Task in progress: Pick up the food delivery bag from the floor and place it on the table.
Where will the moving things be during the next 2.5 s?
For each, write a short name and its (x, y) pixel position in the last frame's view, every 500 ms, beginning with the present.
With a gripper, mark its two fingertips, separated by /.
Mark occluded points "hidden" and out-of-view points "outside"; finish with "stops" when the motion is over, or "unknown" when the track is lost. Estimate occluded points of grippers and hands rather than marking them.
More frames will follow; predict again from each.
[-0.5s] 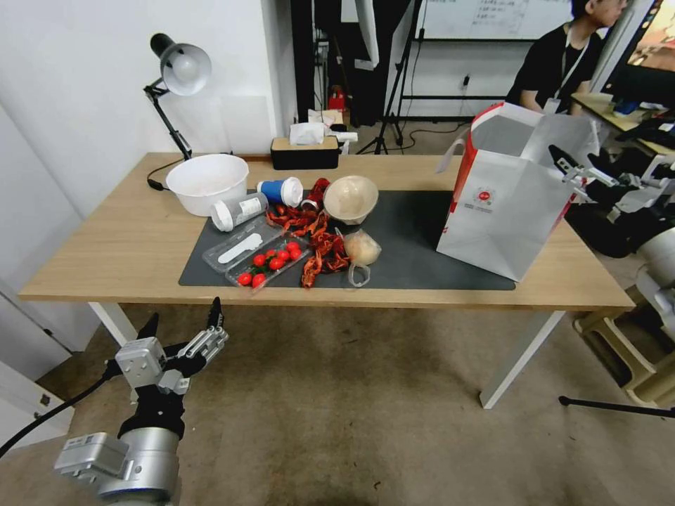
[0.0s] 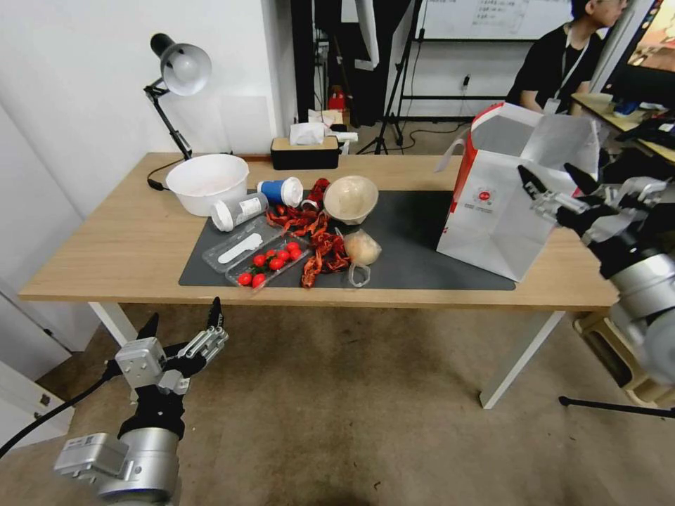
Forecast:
robot's left gripper: (160, 314)/(219, 298) (166, 313)/(225, 300) (171, 315)/(230, 304) (169, 319)/(228, 308) stops
robot's right gripper: (568, 165)/(523, 167) (576, 219)/(512, 226) (557, 281)/(495, 279) (532, 315)/(473, 311) (523, 325)/(466, 321) (525, 321)/(466, 319)

